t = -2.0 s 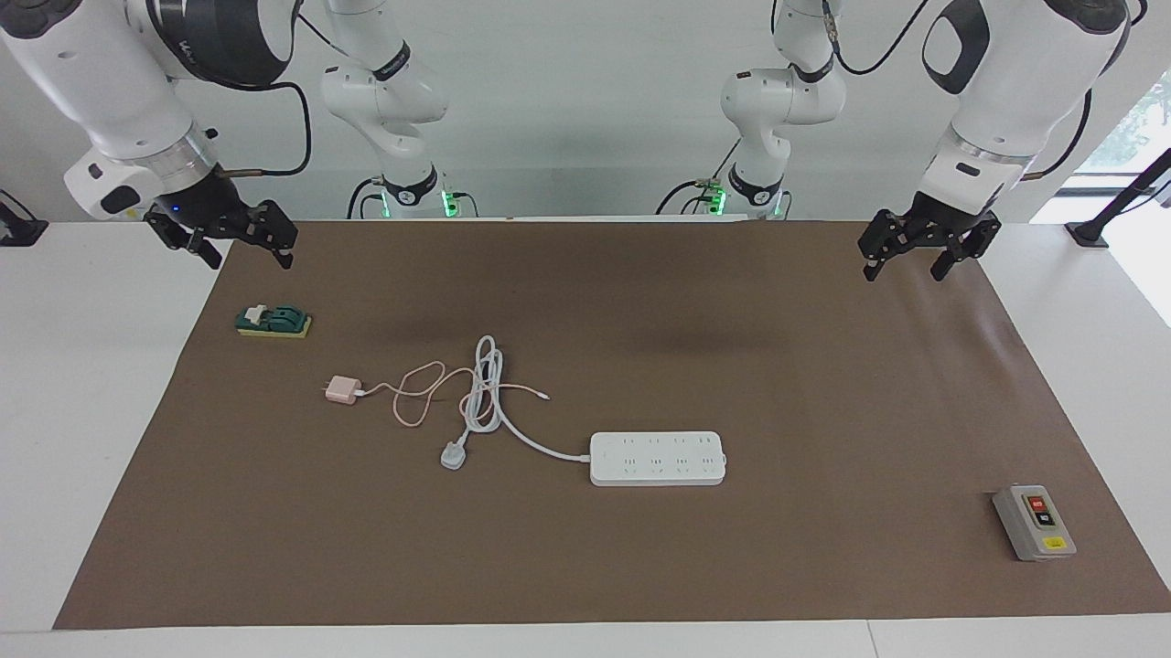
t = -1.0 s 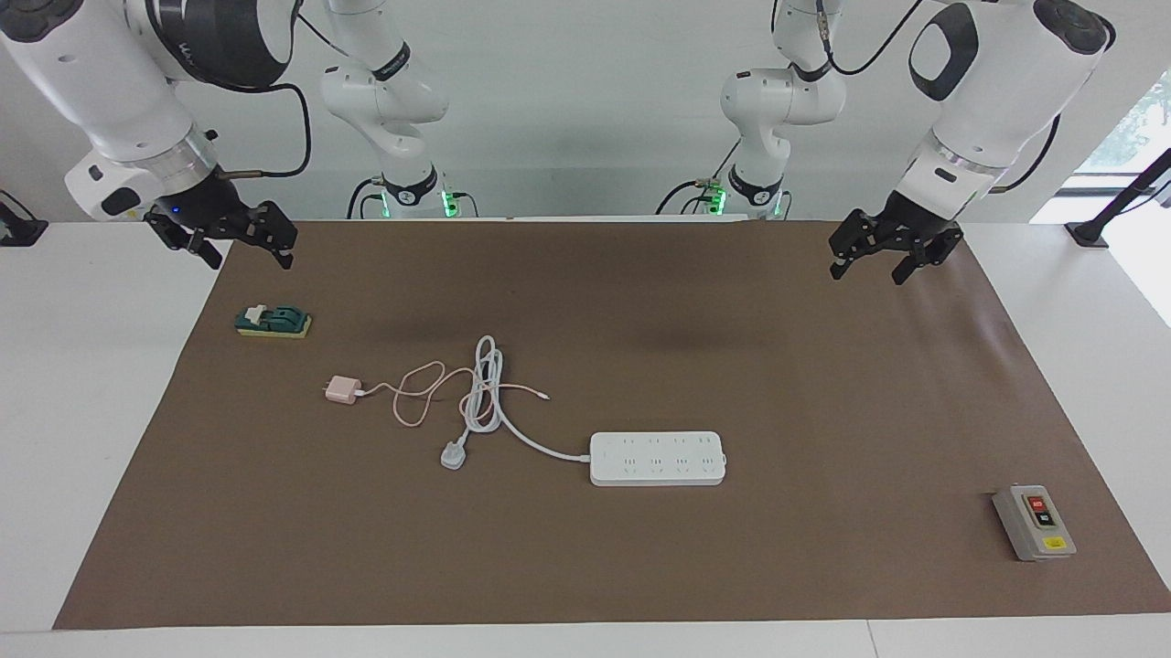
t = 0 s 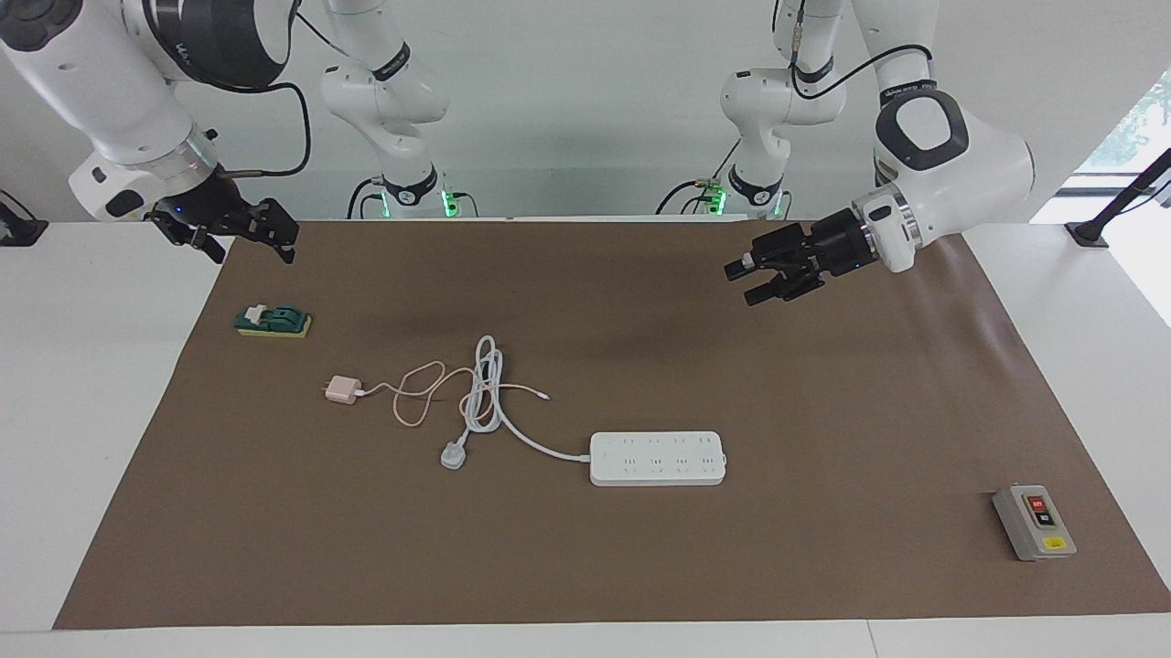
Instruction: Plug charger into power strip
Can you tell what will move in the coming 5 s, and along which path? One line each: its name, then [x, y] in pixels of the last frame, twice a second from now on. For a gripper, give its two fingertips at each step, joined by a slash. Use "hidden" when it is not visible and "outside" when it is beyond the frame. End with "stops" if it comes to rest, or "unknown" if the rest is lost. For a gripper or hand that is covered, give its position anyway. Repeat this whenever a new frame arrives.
robot's left gripper: [730, 274]/[746, 298] [674, 279]/[685, 311] [649, 304]/[648, 338] [631, 298]/[629, 332] [627, 307]/[624, 338] stops
robot's right gripper: [223, 258]/[288, 258] [248, 252]/[302, 269] [289, 277]/[315, 314] [311, 317]/[311, 362] [322, 323]/[309, 371] [323, 348]/[306, 394] [335, 362]/[319, 407] [343, 365]/[326, 409] [346, 363]/[331, 406] [348, 365]/[335, 403] [349, 381]/[340, 402]

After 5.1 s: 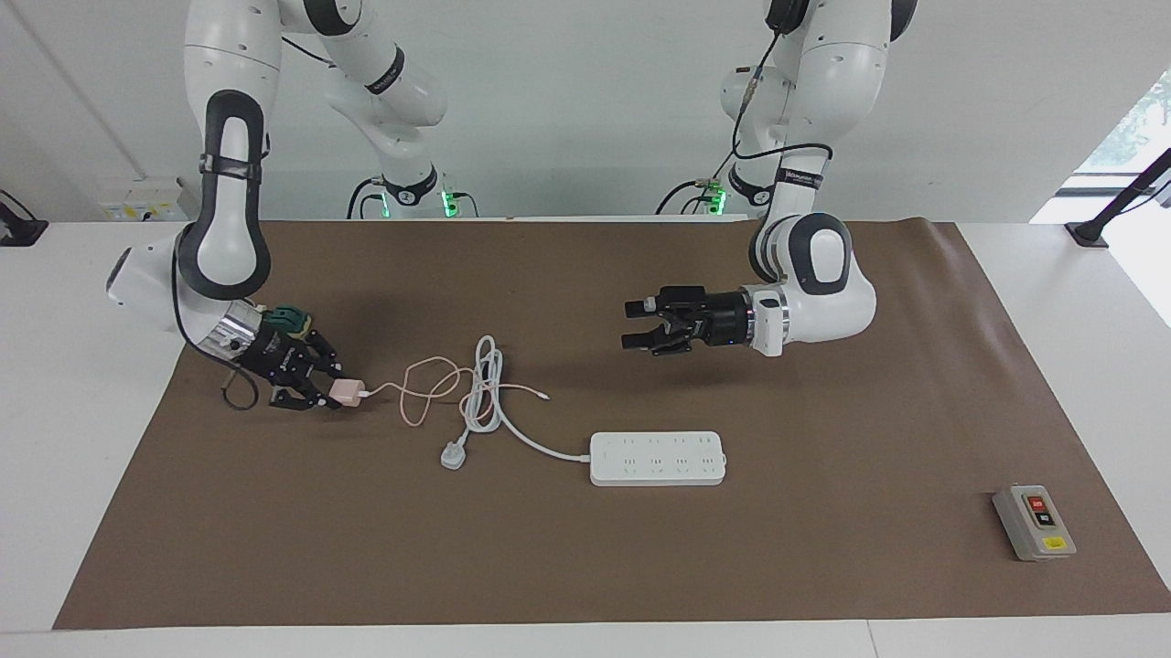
pink charger with cable: [346, 391] [397, 386] [484, 363] [548, 350] [581, 340] [604, 335] [621, 329] stops
robot's right gripper: [349, 383]/[340, 405] [393, 378]/[384, 402] [485, 355]/[480, 380] [545, 341]/[542, 366] [577, 332]/[573, 357] [596, 329]/[593, 353] [620, 319]/[619, 342] stops

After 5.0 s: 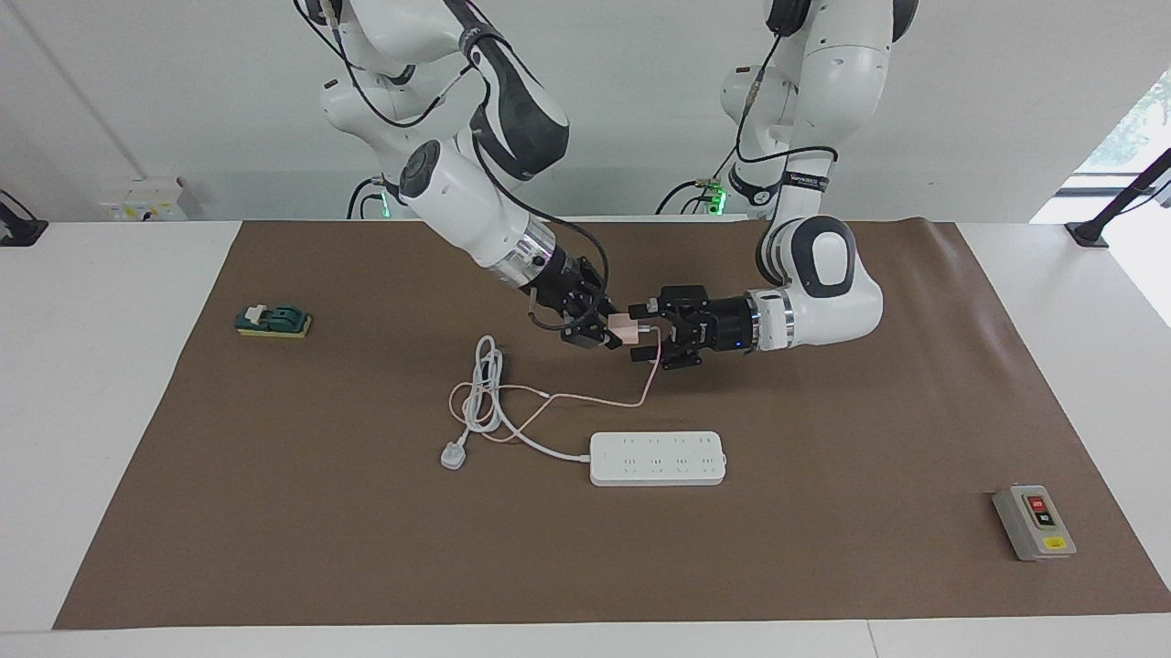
pink charger with cable: [622, 327] [622, 329] [622, 329] [620, 331] [620, 332] [633, 347] [666, 374] [731, 375] [793, 355] [838, 333] [856, 321]
robot's left gripper: [633, 314]/[634, 354] [638, 316]/[640, 356] [637, 317]/[638, 356] [629, 331]/[630, 345] [629, 332]/[630, 346] [638, 344]/[639, 358] [677, 376]/[681, 387] [734, 381]/[742, 387] [803, 348]/[814, 348] [836, 328]/[849, 327] [869, 326]/[883, 320]
robot's right gripper: [617, 321]/[616, 344] [616, 321]/[615, 345] [616, 322]/[615, 345] [614, 324]/[614, 347] [614, 320]/[612, 350] [595, 318]/[592, 364] [500, 332]/[514, 369] [375, 289]/[419, 310] [328, 257]/[386, 268] [299, 260]/[360, 265] [275, 245]/[337, 251]

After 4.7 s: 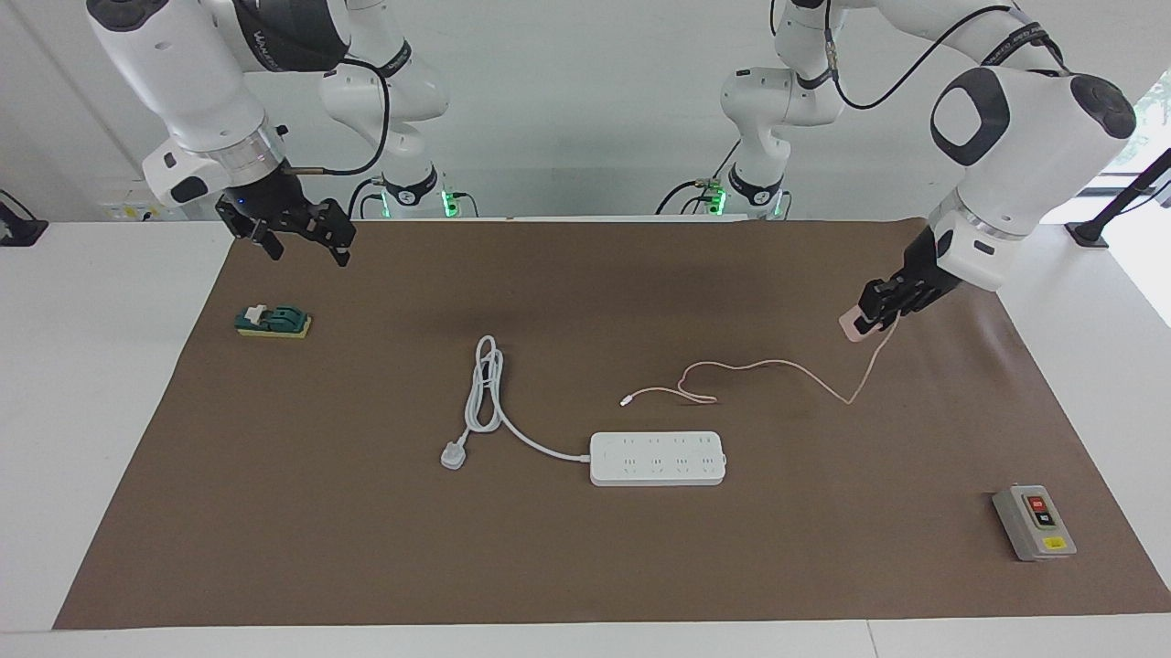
pink charger with cable: [856, 324] [856, 320] [857, 316] [850, 316] [802, 337] [757, 387] [733, 423] [716, 428] [712, 434] stops
robot's left gripper: [861, 327]/[877, 324] [862, 325]/[876, 319] [866, 321]/[878, 314] [870, 323]/[878, 310] [805, 338]/[805, 322] [774, 391]/[770, 374] [748, 433]/[745, 415] [728, 433]/[725, 415] [725, 442]/[723, 425] stops
robot's right gripper: [281, 254]/[342, 260] [257, 249]/[320, 254] [220, 258]/[285, 258] [219, 256]/[283, 259] [226, 255]/[290, 257] stops

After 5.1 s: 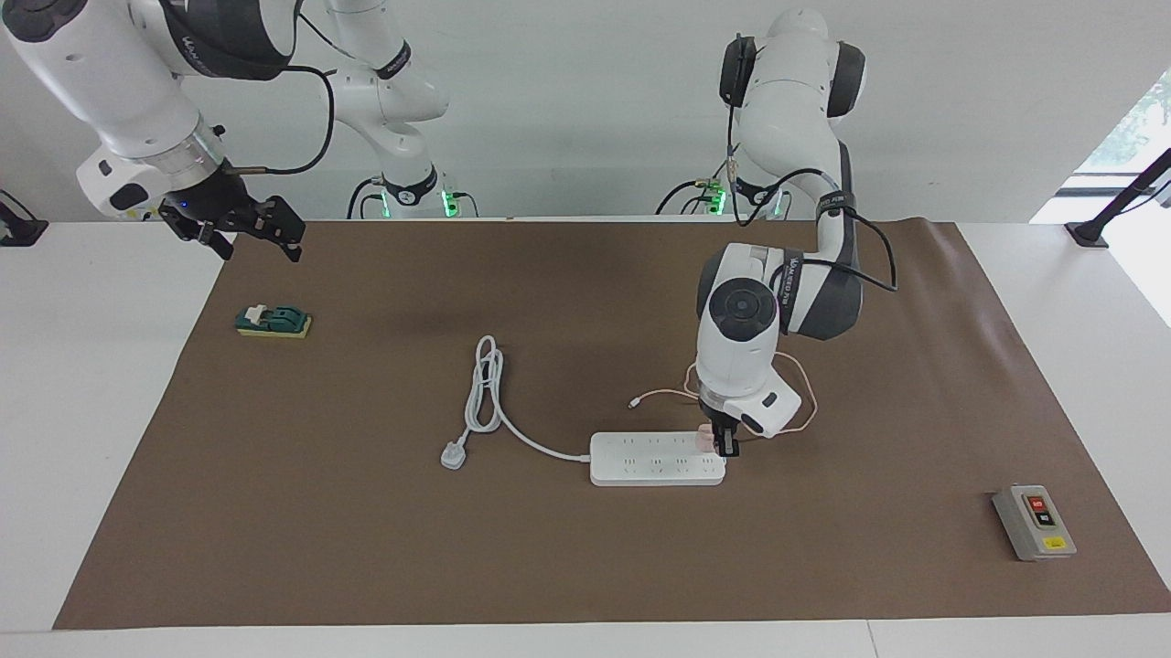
robot's left gripper: [720, 444]/[718, 427] [721, 441]/[719, 424] [722, 440]/[720, 423] [718, 440]/[716, 423] [718, 438]/[716, 421] [719, 438]/[717, 421] [719, 440]/[717, 423] [718, 440]/[716, 423] [716, 441]/[715, 424] [717, 447]/[717, 416] [740, 439]/[737, 389]

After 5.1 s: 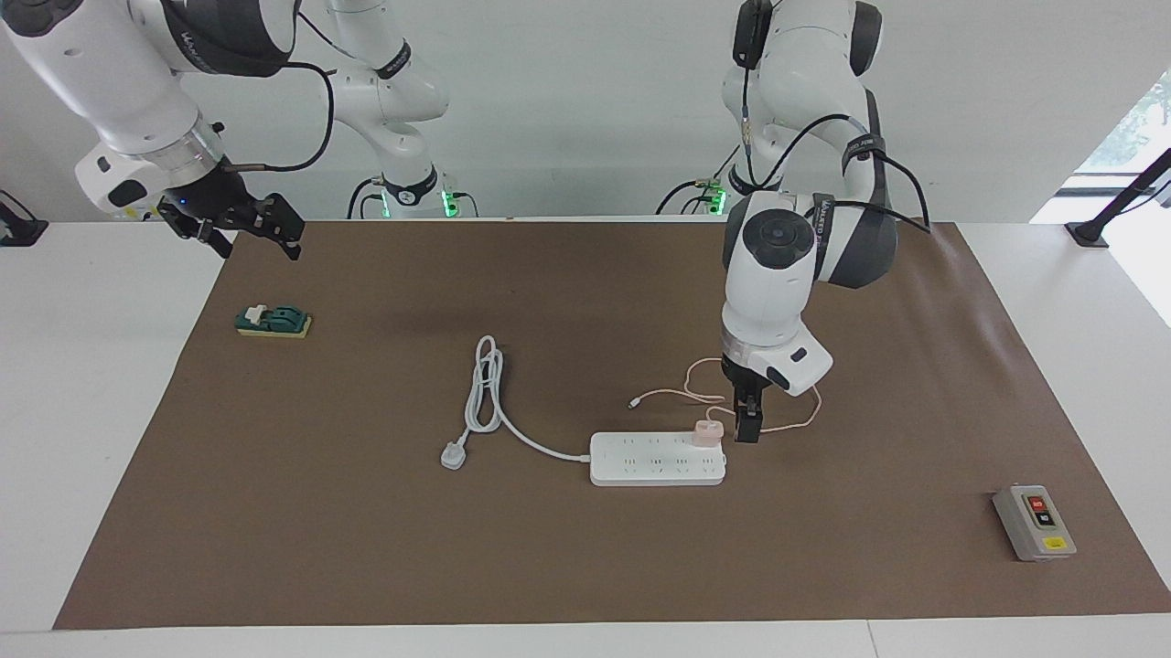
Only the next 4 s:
robot's left gripper: [743, 436]/[740, 386] [776, 411]/[785, 362] [821, 380]/[845, 337] [877, 348]/[912, 313] [938, 288]/[985, 265] [914, 250]/[963, 233] [871, 255]/[927, 243] [865, 250]/[926, 249] [861, 249]/[921, 250]

